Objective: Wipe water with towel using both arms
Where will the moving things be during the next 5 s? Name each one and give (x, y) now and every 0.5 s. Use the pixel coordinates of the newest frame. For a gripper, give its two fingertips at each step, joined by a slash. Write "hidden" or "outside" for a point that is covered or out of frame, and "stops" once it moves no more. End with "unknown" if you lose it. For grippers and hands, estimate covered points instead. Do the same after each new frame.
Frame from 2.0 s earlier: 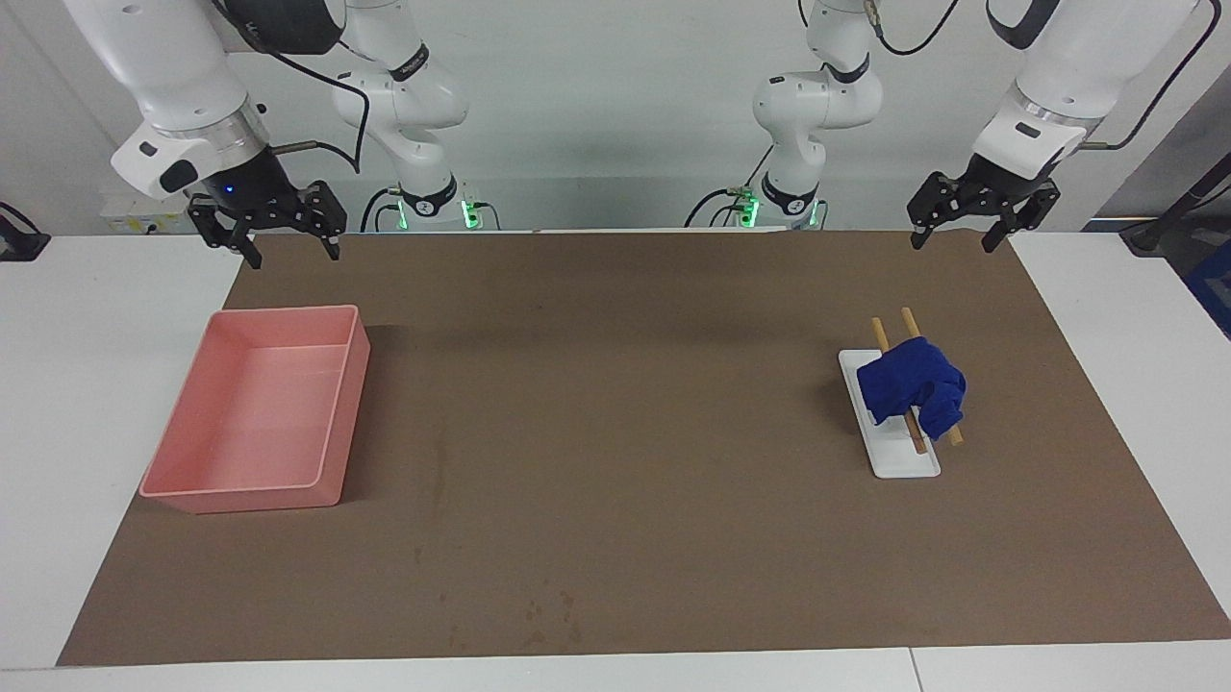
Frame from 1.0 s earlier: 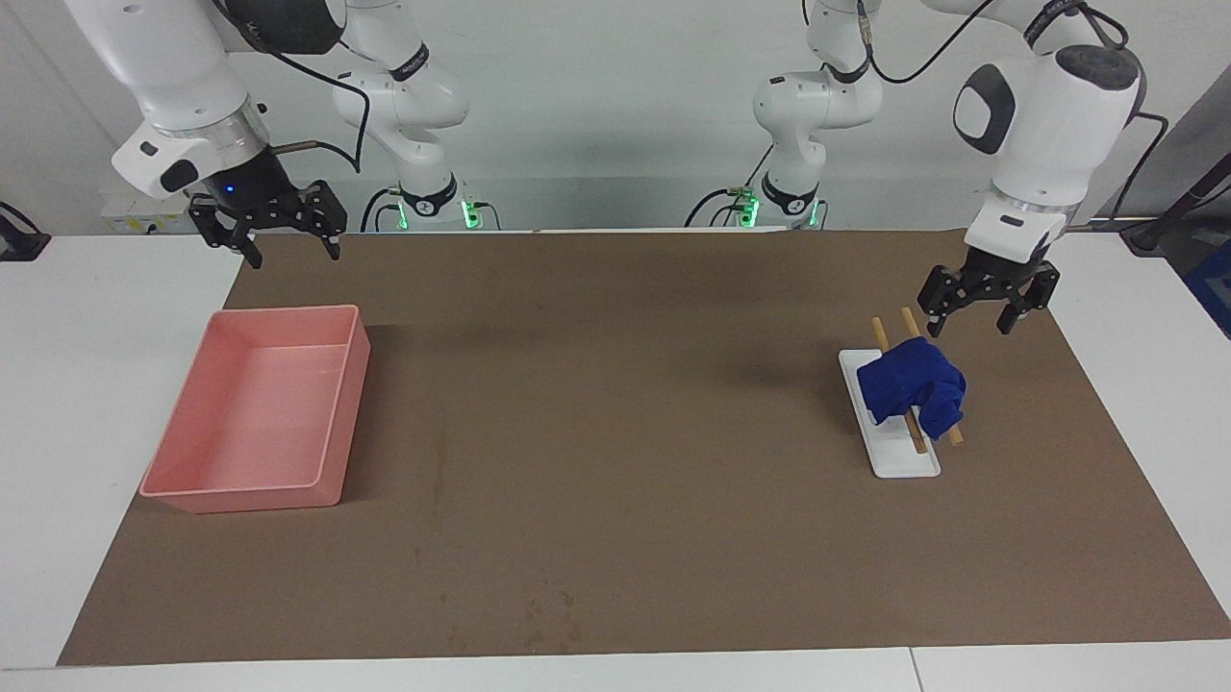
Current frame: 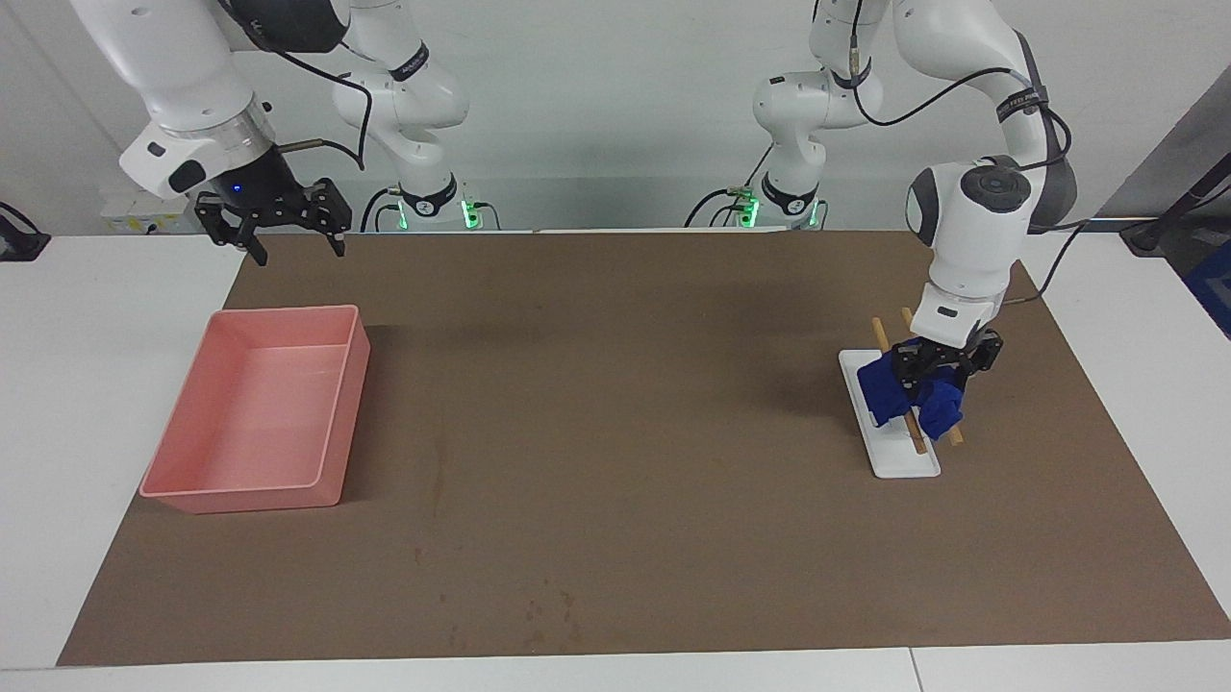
blue towel: (912, 390) (916, 390) (925, 385) (881, 364) (767, 337) (659, 312) (606, 298) (585, 290) (578, 284) (573, 284) (568, 281)
robot's left gripper: (913, 397)/(960, 389) (933, 395)/(952, 391) (946, 383)/(956, 380) (885, 355)/(890, 350) (756, 328)/(757, 321) (674, 307)/(674, 300) (617, 287)/(617, 280) (604, 282)/(603, 275) (594, 279)/(592, 272) (591, 279)/(589, 272) (621, 297)/(612, 269)
robot's right gripper: (268, 260)/(340, 251) (284, 256)/(355, 247) (301, 252)/(368, 250) (329, 250)/(392, 252) (385, 258)/(435, 267) (483, 270)/(514, 288) (565, 278)/(573, 306) (573, 281)/(582, 311) (577, 295)/(582, 308) (574, 300)/(577, 305) (571, 292)/(576, 295)

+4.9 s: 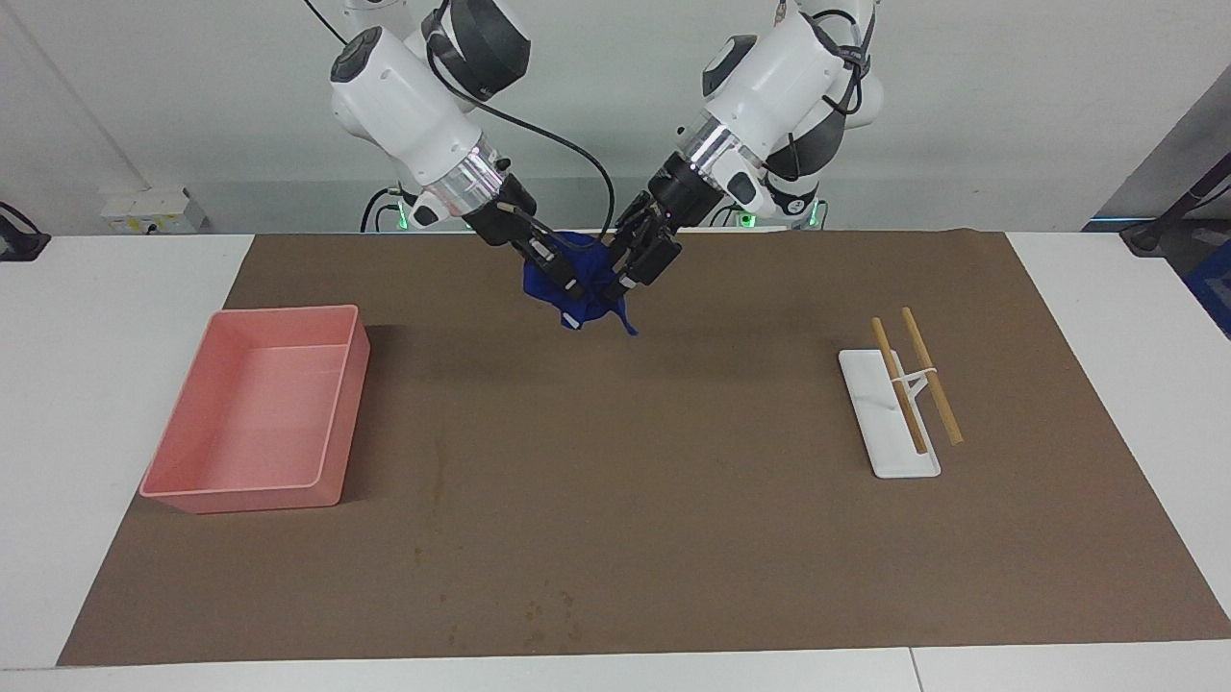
blue towel: (575, 281) (509, 288) (440, 313) (417, 362) (426, 426) (426, 465) (403, 503) (396, 524) (409, 529) (428, 506) (444, 459)
robot's left gripper: (614, 294)/(606, 268) (771, 353)/(742, 321) (854, 373)/(849, 348) (874, 337)/(926, 321) (899, 285)/(961, 279) (902, 284)/(964, 278) (897, 279)/(960, 277) (908, 250)/(972, 252) (905, 241)/(969, 243) stops
robot's right gripper: (574, 292)/(579, 296) (500, 302)/(509, 302) (428, 328)/(439, 326) (427, 381)/(438, 378) (438, 434)/(448, 431) (441, 473)/(450, 470) (414, 513)/(423, 509) (409, 536)/(418, 533) (428, 537)/(437, 534) (447, 512)/(456, 510) (461, 463)/(469, 461)

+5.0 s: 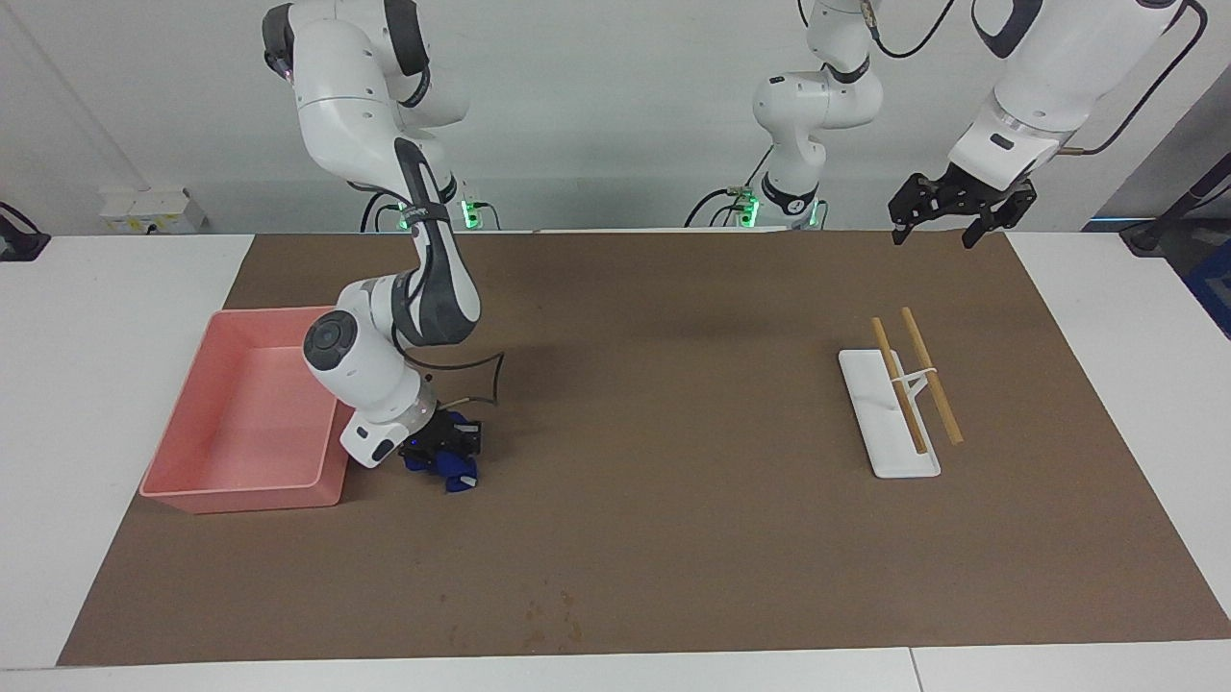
blue towel: (444, 457) (426, 401) (425, 381) (375, 345) (269, 326) (225, 365) (237, 394) (272, 409) stops
robot's right gripper: (461, 460)/(469, 459) (443, 406)/(450, 404) (442, 391)/(449, 390) (396, 353)/(404, 351) (287, 317)/(297, 315) (222, 365)/(232, 362) (254, 395)/(262, 392) (221, 396)/(279, 377) (227, 361)/(298, 341) (265, 310)/(338, 295) (285, 279)/(355, 261)

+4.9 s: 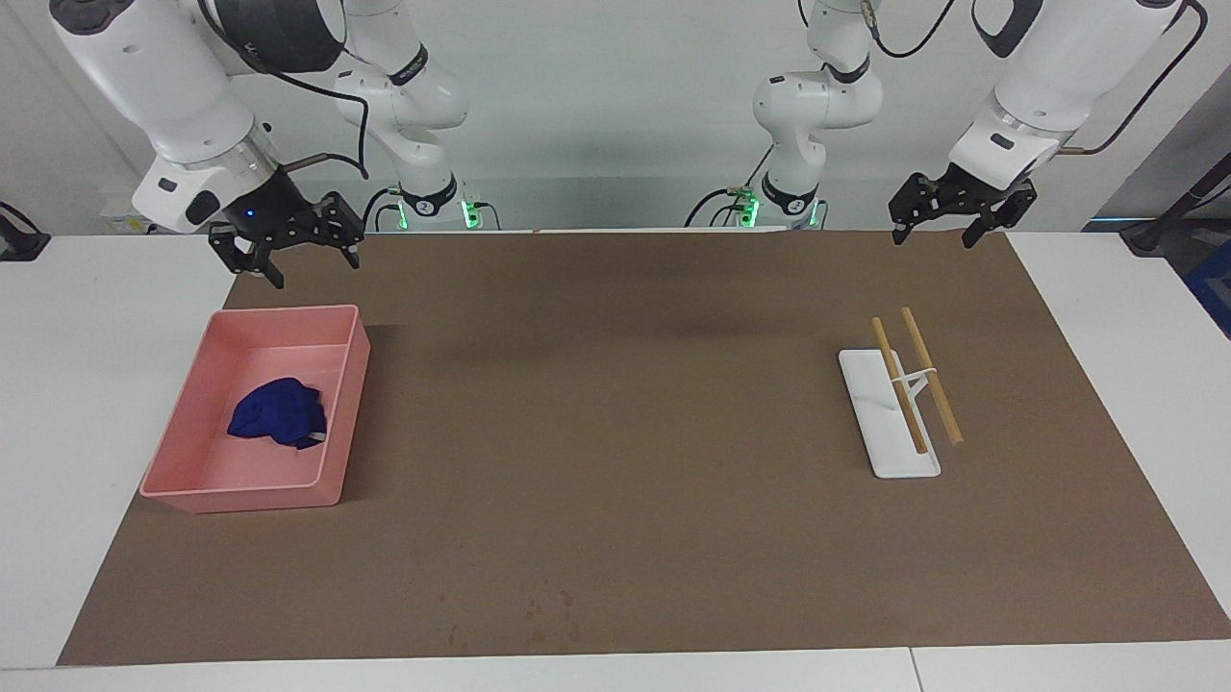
robot's right gripper: (285, 282)/(354, 264) (284, 270)/(354, 251) (286, 265)/(356, 246) (298, 255)/(367, 237) (302, 247)/(369, 231) (296, 259)/(366, 244) (296, 261)/(365, 246) (282, 264)/(353, 251) (270, 268)/(343, 258) stops

